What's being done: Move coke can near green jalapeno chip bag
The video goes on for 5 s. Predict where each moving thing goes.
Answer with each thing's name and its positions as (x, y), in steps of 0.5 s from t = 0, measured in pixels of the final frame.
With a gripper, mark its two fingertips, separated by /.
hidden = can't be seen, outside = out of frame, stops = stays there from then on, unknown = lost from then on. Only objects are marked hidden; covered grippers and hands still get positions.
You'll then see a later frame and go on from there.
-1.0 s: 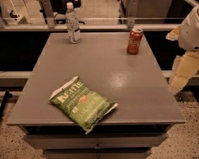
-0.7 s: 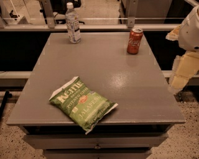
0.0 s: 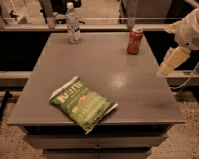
red coke can: (135, 41) (135, 41) (135, 41) (135, 41) (135, 41) (134, 41) (131, 42) (132, 41) (128, 43) (122, 52) (114, 62)
robot gripper with yellow fingers: (160, 75)/(165, 29) (150, 63)/(161, 26) (141, 53)/(156, 22) (135, 51)/(151, 25) (130, 48)/(146, 28) (126, 46)/(137, 32) (125, 43)/(132, 34) (125, 44)/(131, 33) (121, 46)/(127, 35) (115, 54)/(121, 43) (107, 65)/(113, 53)

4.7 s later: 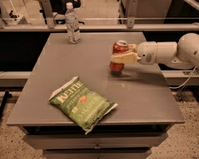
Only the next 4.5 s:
red coke can: (119, 56) (112, 65) (109, 68) (109, 68) (109, 68) (106, 68) (99, 71) (95, 73) stops
robot gripper with yellow fingers: (112, 58)/(118, 48) (105, 69)/(110, 56) (102, 72)/(107, 59) (102, 73)/(107, 60) (102, 75)/(108, 59) (99, 84)/(103, 55) (94, 89)/(96, 56) (94, 88)/(95, 55) (104, 80)/(104, 48) (115, 70)/(115, 39)

